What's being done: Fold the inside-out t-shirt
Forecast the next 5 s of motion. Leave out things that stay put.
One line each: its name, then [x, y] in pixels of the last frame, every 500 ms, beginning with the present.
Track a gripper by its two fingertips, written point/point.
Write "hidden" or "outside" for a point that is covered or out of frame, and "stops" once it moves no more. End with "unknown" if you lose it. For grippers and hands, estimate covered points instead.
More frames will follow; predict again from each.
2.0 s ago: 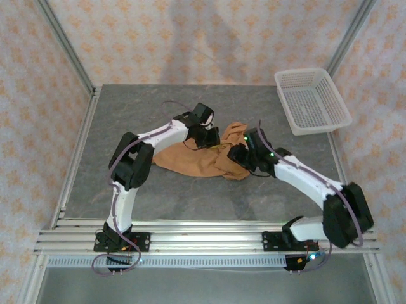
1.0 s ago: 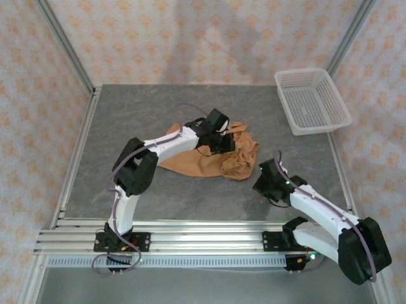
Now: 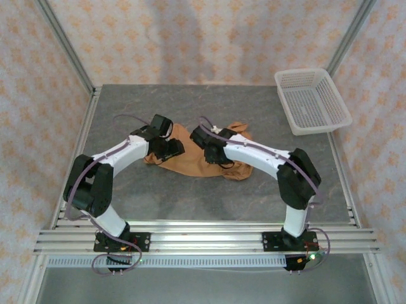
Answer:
robot's left gripper: [174, 155]/[182, 152] [173, 153]/[180, 149] [165, 153]/[171, 149] [164, 153]/[169, 149] [165, 155]/[171, 152] [168, 156]/[173, 153] [168, 156]/[174, 153] [169, 155]/[174, 151] [169, 155]/[174, 151] [168, 156]/[173, 153] [174, 154]/[181, 152]
robot's right gripper: [216, 156]/[224, 157] [222, 162]/[227, 161] [239, 140]/[239, 140] [270, 146]/[270, 146] [252, 182]/[260, 186] [245, 174]/[246, 175] [253, 172]/[253, 172] [251, 179]/[259, 180] [250, 181]/[250, 181] [260, 148]/[260, 148] [265, 170]/[270, 173]

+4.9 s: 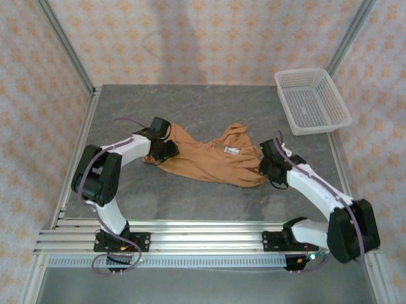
robot's left gripper: [170, 156]/[176, 153] [224, 160]/[231, 159] [247, 174]/[250, 173] [247, 175]/[247, 175] [251, 187]/[255, 187] [245, 160]/[253, 161] [254, 168]/[263, 170] [249, 160]/[249, 160] [244, 155]/[244, 155] [247, 192]/[255, 195] [177, 146]/[184, 144]
robot's right gripper: [265, 169]/[270, 171] [264, 168]/[265, 169] [262, 166]/[269, 172] [258, 161]/[258, 161] [259, 152]/[261, 154] [267, 154]/[276, 159] [281, 167]/[288, 173] [266, 171]/[270, 175] [262, 167]/[262, 167] [279, 174]/[279, 174] [256, 165]/[261, 169]

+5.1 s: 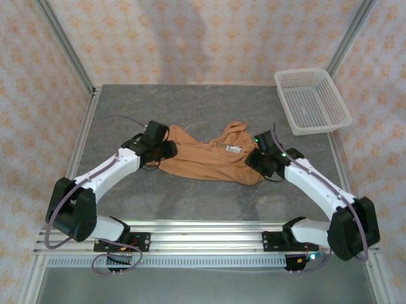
orange t-shirt: [210, 156] [210, 156] [213, 158] [213, 158] [214, 158] [223, 161] [233, 163] [233, 154] [230, 140] [227, 128] [220, 120]
robot's left gripper: [166, 152]/[174, 149] [168, 164]/[173, 162] [170, 161]/[175, 159] [169, 162]/[175, 160] [150, 159]/[160, 155] [141, 159]/[149, 154] [162, 163]/[171, 158] [174, 163]/[180, 159] [183, 158]/[183, 158] [133, 74]/[133, 74] [118, 62]/[118, 61]
robot's right gripper: [250, 161]/[256, 165] [264, 172]/[264, 172] [272, 176]/[275, 177] [259, 176]/[267, 179] [261, 173]/[261, 173] [294, 163]/[294, 163] [298, 171]/[298, 171] [295, 168]/[295, 168] [291, 170]/[291, 170] [316, 101]/[316, 101] [311, 72]/[311, 72]

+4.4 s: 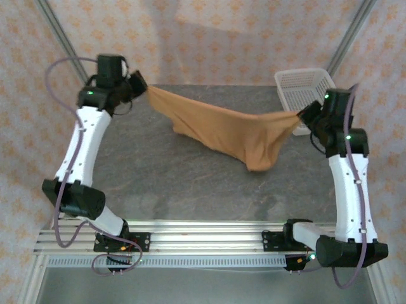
orange t-shirt: [228, 130] [221, 121] [214, 113] [208, 109] [208, 127] [222, 95] [225, 91] [209, 141] [209, 143] [209, 143] [206, 153]
robot's left gripper: [144, 85]/[145, 85] [117, 61]/[117, 61] [112, 54]/[112, 54] [68, 65]/[69, 65] [105, 60]/[106, 60] [123, 19]/[123, 18] [133, 115]/[133, 115] [145, 178]/[150, 174] [149, 121]/[156, 118] [173, 124]/[177, 122] [158, 145]/[163, 140]
robot's right gripper: [308, 113]/[308, 113] [317, 72]/[317, 72] [311, 50]/[311, 50] [337, 49]/[337, 49] [315, 49]/[315, 49] [306, 22]/[306, 22] [278, 97]/[278, 97] [259, 174]/[262, 179] [255, 128]/[261, 136] [235, 113]/[238, 117] [251, 147]/[254, 152]

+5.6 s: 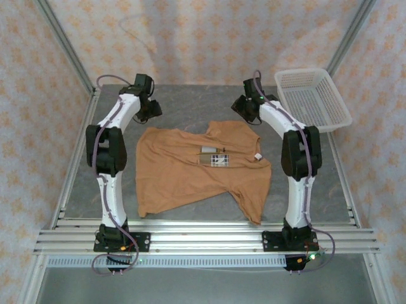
orange t-shirt: [203, 167] [203, 167] [203, 167] [203, 166] [202, 166] [204, 164] [209, 157] [213, 154] [213, 152] [217, 145] [218, 137]
robot's left gripper: [148, 117]/[157, 114] [149, 130]/[152, 130] [141, 130]/[141, 130] [138, 124]/[139, 124] [141, 128]/[142, 128] [144, 128]/[144, 128] [146, 126]/[146, 126] [147, 126]/[151, 124] [165, 133]/[171, 130] [165, 122]/[171, 118] [157, 125]/[164, 120]
robot's right gripper: [235, 108]/[241, 113] [229, 115]/[236, 120] [244, 132]/[250, 137] [248, 131]/[255, 136] [232, 121]/[241, 124] [233, 120]/[233, 120] [239, 85]/[242, 86] [241, 106]/[250, 110] [237, 128]/[246, 133] [247, 122]/[256, 128] [249, 123]/[258, 129]

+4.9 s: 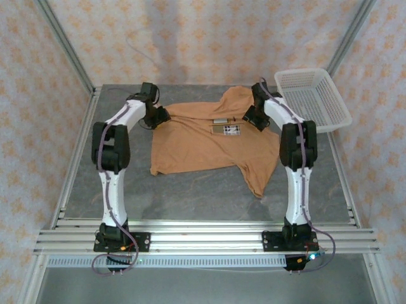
orange t-shirt: [218, 136] [219, 140] [220, 143] [221, 146] [221, 146] [218, 148] [217, 150] [217, 152] [217, 156] [216, 165] [216, 165]
robot's left gripper: [160, 124]/[168, 120] [157, 155]/[163, 151] [151, 168]/[157, 165] [149, 166]/[157, 163] [167, 167]/[174, 164] [155, 169]/[161, 166] [155, 135]/[162, 132] [179, 134]/[184, 132] [176, 148]/[181, 146] [174, 151]/[179, 149] [173, 152]/[179, 150]
robot's right gripper: [247, 121]/[256, 127] [249, 146]/[260, 152] [258, 171]/[269, 178] [263, 176]/[272, 181] [259, 188]/[267, 190] [265, 193]/[265, 193] [249, 154]/[259, 158] [240, 96]/[248, 102] [240, 123]/[246, 129] [243, 112]/[251, 118] [245, 116]/[247, 118]

